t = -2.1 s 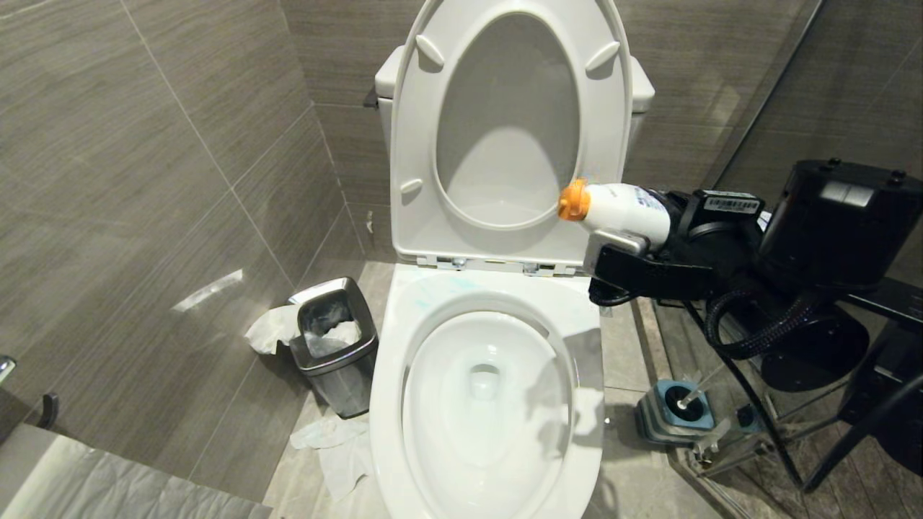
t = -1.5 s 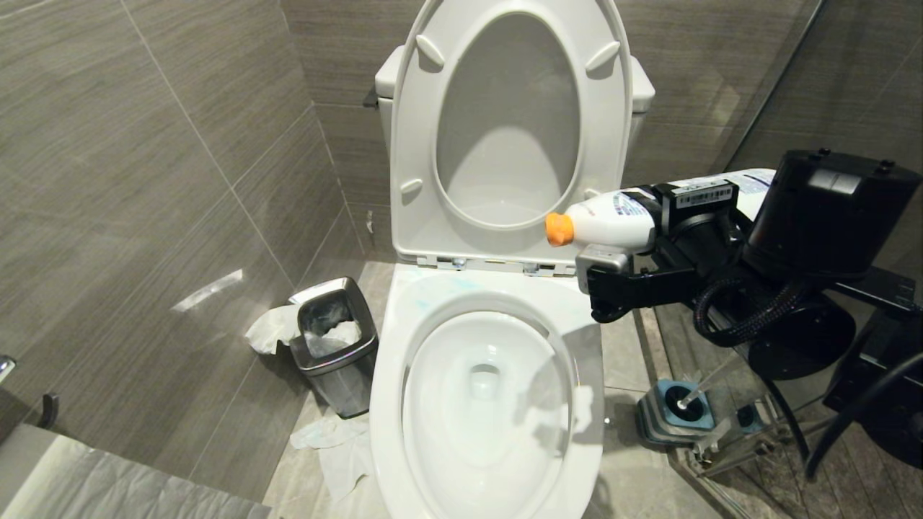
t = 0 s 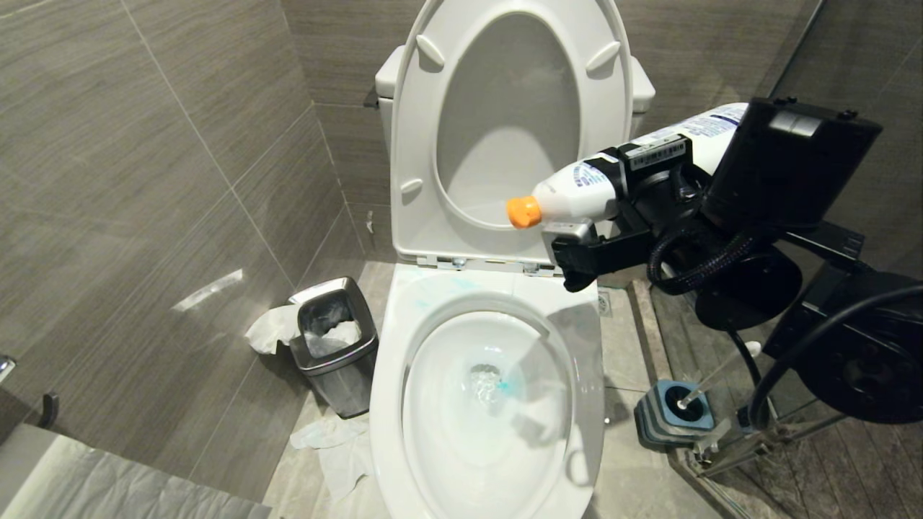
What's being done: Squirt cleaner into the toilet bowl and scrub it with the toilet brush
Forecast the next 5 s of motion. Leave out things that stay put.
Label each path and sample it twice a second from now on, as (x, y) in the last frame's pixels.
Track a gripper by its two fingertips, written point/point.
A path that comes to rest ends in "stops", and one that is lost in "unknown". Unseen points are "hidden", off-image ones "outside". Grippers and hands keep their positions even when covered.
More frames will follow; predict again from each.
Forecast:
white cleaner bottle with orange cap: (653, 167) (625, 191) (608, 212) (613, 213) (623, 207) (659, 220) (742, 241) (790, 244) (789, 237) (750, 230) (705, 225)
toilet brush with clear handle: (705, 385) (705, 385) (705, 385) (705, 385) (705, 385) (705, 385) (705, 385) (705, 385) (706, 384) (712, 376) (726, 364)
black robot gripper: (635, 211)/(606, 154) (604, 227)/(590, 169) (587, 241)/(602, 182) (584, 235)/(627, 188) (584, 222)/(640, 191) (608, 213)/(610, 155) (687, 244)/(700, 187) (741, 248)/(761, 195) (746, 237)/(770, 192) (714, 229)/(735, 192) (676, 226)/(693, 191)

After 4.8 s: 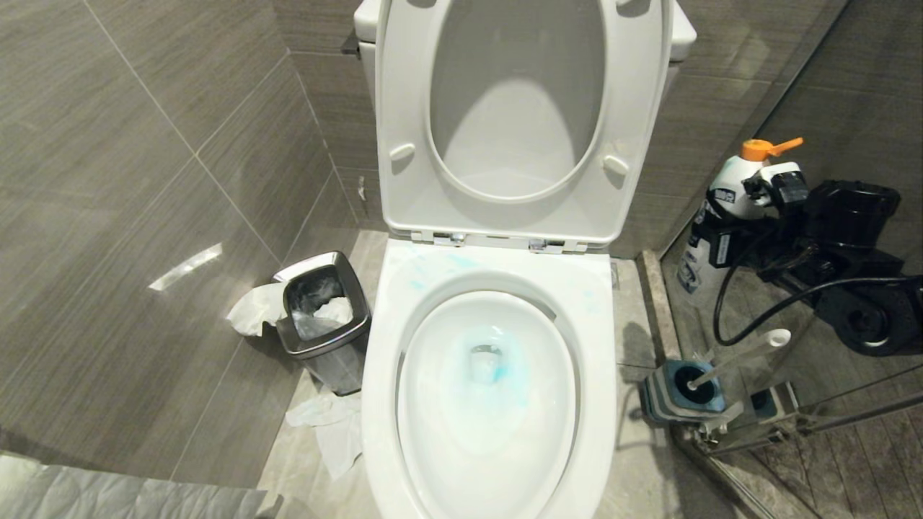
white cleaner bottle with orange cap: (723, 228) (680, 220) (672, 212) (674, 203) hidden hidden hidden hidden hidden hidden hidden
toilet brush with clear handle: (720, 369) (737, 355) (757, 346) (781, 335) (808, 326) (817, 322) stops
black robot gripper: (692, 228)/(710, 193) (654, 223)/(670, 189) (646, 218)/(667, 188) (651, 214)/(672, 184) (663, 210)/(685, 178) (665, 203)/(687, 172) (653, 204)/(675, 173) (642, 212)/(664, 183) (633, 224)/(655, 196) (630, 231)/(652, 204) (630, 236)/(652, 210)

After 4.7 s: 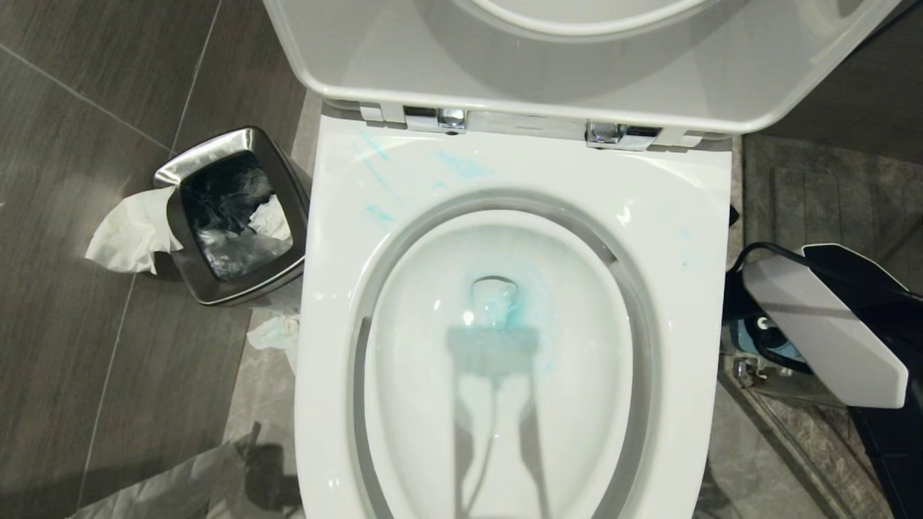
black robot gripper: (630, 234)/(652, 206) (630, 239)/(652, 213) (629, 243)/(651, 217) (624, 251)/(656, 211) (620, 258)/(662, 205) (627, 258)/(670, 202) (649, 254)/(687, 193) (681, 249)/(717, 186) (713, 253)/(762, 189) (771, 272)/(812, 211) (851, 247)/(873, 186)

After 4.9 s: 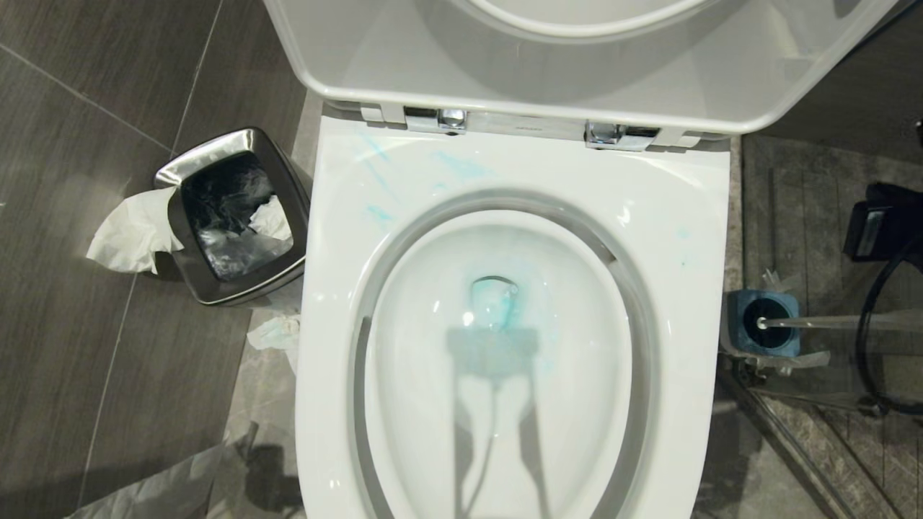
black robot gripper: (851, 247)/(873, 186) outside outside outside outside outside outside outside outside (805, 394)/(825, 371) (800, 387)/(813, 366)

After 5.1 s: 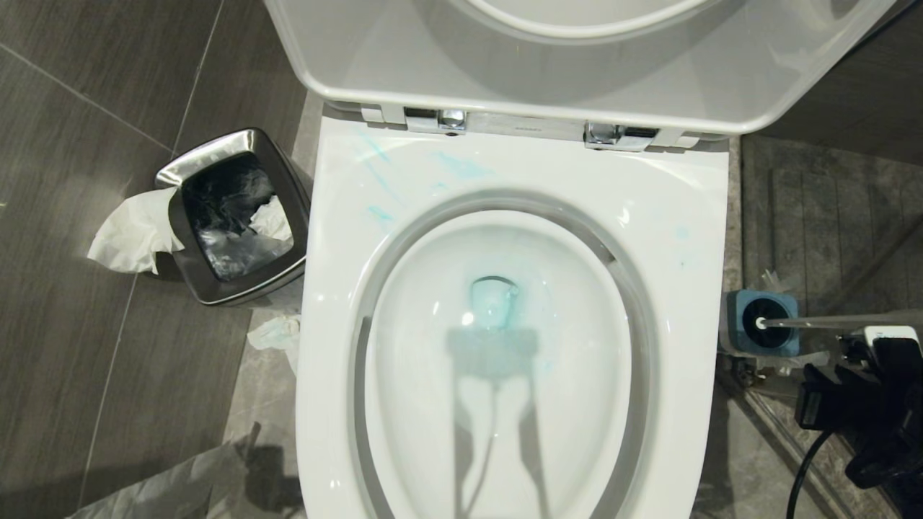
black robot gripper: (798, 385)/(808, 365) (792, 354)/(844, 331) (789, 329)/(867, 306) (779, 311)/(859, 294) (770, 293)/(851, 282) (769, 287)/(851, 279) (773, 290)/(857, 282) (778, 292)/(863, 285) (780, 294)/(867, 288) (781, 302)/(867, 297) (808, 298)/(890, 278)

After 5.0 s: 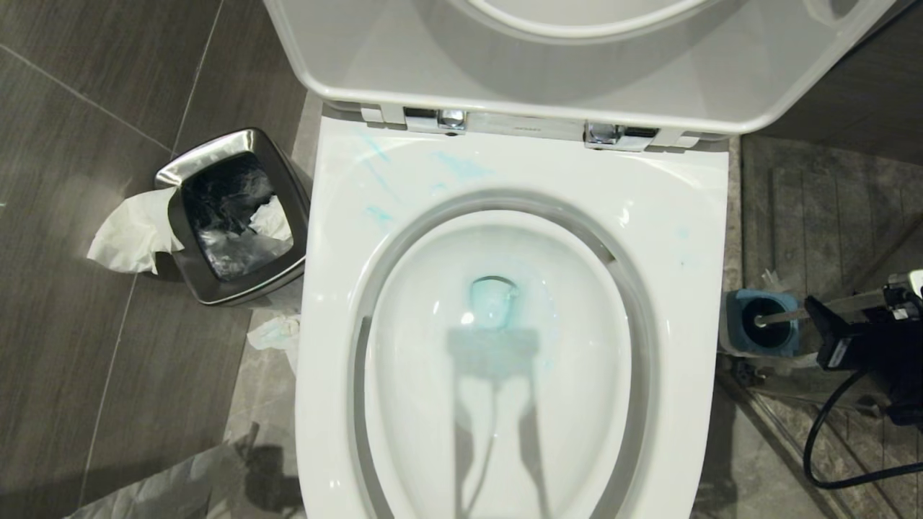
black robot gripper: (808, 298)/(890, 278) (820, 309)/(896, 297) (832, 320)/(901, 316) (831, 343)/(877, 339) (829, 356)/(907, 352) (817, 314)/(896, 322) (807, 287)/(885, 286) (811, 273)/(888, 278) (823, 270)/(891, 274) (841, 281)/(878, 280) (849, 290)/(873, 288)

